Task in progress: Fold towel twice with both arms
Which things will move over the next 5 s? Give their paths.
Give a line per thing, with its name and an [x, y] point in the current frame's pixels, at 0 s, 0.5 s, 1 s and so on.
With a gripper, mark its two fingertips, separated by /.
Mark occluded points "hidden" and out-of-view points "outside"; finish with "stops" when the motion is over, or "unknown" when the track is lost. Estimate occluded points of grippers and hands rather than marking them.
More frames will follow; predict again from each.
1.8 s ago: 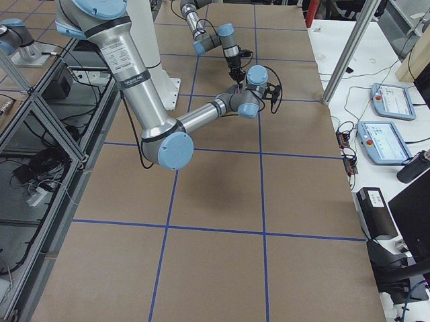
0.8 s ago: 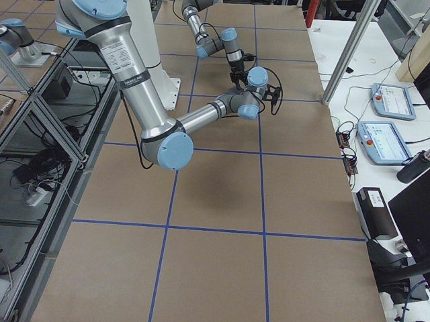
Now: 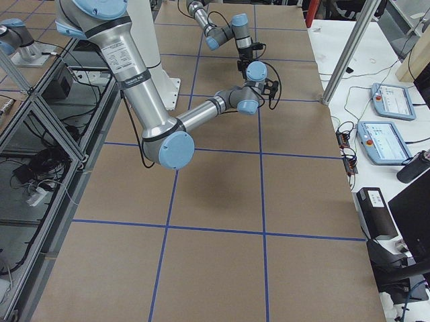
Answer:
robot's left gripper: [245, 75]/[255, 76] [247, 64]/[256, 65] [245, 58]/[253, 59] [245, 57]/[254, 58] stops
robot's right gripper: [256, 84]/[250, 100] [245, 78]/[239, 93] [234, 81]/[230, 91] [230, 89]/[230, 89] [232, 89]/[232, 89] [229, 89]/[229, 89] [227, 88]/[227, 88] [231, 84]/[231, 84] [235, 83]/[235, 83] [238, 83]/[238, 83] [239, 82]/[239, 82]

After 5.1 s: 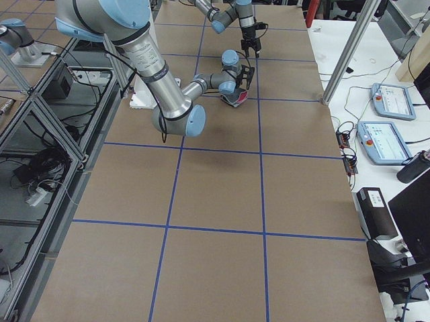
robot's left gripper: [247, 55]/[256, 56] [248, 55]/[257, 55] [248, 54]/[257, 55] [248, 54]/[257, 55] [248, 53]/[257, 53] [248, 51]/[257, 51] [247, 50]/[256, 50] [247, 47]/[256, 48] [247, 36]/[253, 37] [250, 17]/[252, 21] outside/[253, 0]
robot's right gripper: [240, 81]/[240, 81] [247, 75]/[244, 84] [245, 74]/[240, 87] [241, 77]/[236, 89] [244, 78]/[240, 91] [249, 78]/[245, 91] [251, 79]/[246, 91] [254, 77]/[250, 90] [269, 75]/[265, 88] [279, 96]/[279, 111] [280, 130]/[283, 146]

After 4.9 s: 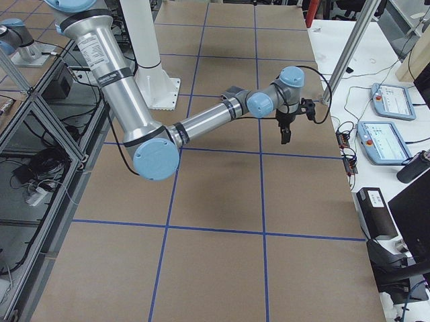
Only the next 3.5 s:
robot's left gripper: outside/[253, 2] outside outside outside stops
robot's right gripper: [280, 126]/[283, 143] [277, 160]/[278, 179] [266, 183]/[270, 205] [254, 195]/[256, 219] [243, 200]/[243, 224] [234, 202]/[234, 227] stops

